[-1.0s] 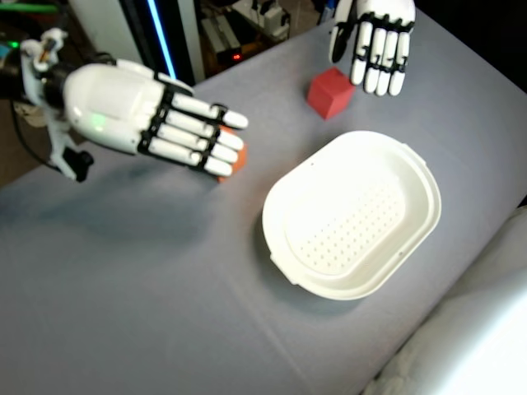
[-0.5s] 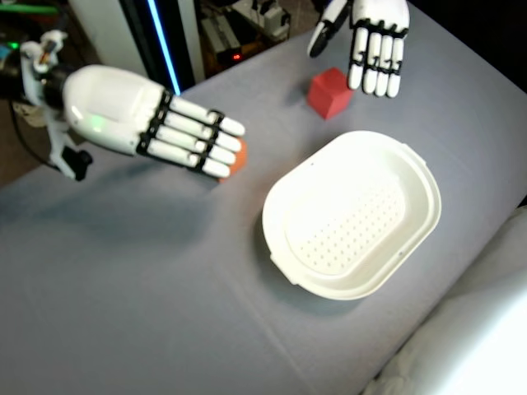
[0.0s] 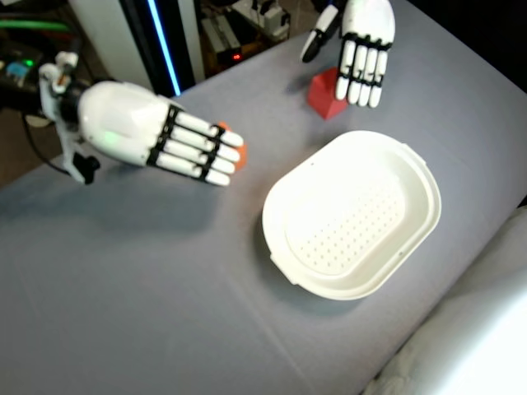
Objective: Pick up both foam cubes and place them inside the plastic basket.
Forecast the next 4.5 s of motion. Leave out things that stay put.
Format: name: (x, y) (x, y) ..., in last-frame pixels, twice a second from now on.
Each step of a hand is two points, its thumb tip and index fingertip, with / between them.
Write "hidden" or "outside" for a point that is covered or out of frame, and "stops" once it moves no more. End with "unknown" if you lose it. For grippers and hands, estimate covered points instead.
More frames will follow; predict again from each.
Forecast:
red foam cube: (330, 93) (330, 93) (331, 90) (340, 88) (359, 103) (376, 142) (369, 161) (366, 169) stops
orange foam cube: (221, 151) (221, 151) (218, 149) (225, 144) (257, 148) (307, 172) (325, 199) (356, 210) stops
left robot hand: (183, 123)/(240, 142) (199, 134)/(260, 157) (200, 136)/(245, 160) (209, 133)/(245, 161) (241, 138)/(279, 169) (291, 161)/(331, 193) (303, 174)/(361, 225) (303, 158)/(362, 207) (251, 103)/(313, 137) (205, 38)/(257, 61)
right robot hand: (305, 60)/(340, 97) (309, 70)/(339, 108) (314, 73)/(334, 108) (326, 72)/(341, 107) (343, 86)/(366, 123) (356, 132)/(385, 166) (352, 149)/(388, 193) (350, 137)/(405, 180) (367, 83)/(440, 95) outside

